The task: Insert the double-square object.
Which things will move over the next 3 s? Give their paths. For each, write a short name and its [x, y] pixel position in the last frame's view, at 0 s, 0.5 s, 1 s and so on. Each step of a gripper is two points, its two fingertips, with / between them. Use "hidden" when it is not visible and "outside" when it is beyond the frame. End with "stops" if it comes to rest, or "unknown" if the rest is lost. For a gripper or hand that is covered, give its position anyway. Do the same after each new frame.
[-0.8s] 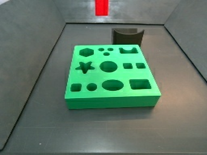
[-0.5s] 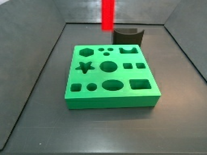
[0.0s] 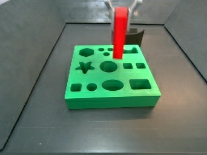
red double-square peg: [120, 32] [129, 44] [136, 50] [140, 52] [140, 51] [138, 54] [137, 59]
gripper: [128, 28]/[112, 27] [139, 43]/[124, 41] [143, 50]/[130, 46] [144, 51]/[134, 45] [139, 50]/[133, 44] [135, 50]/[132, 43] [133, 62]/[132, 55]

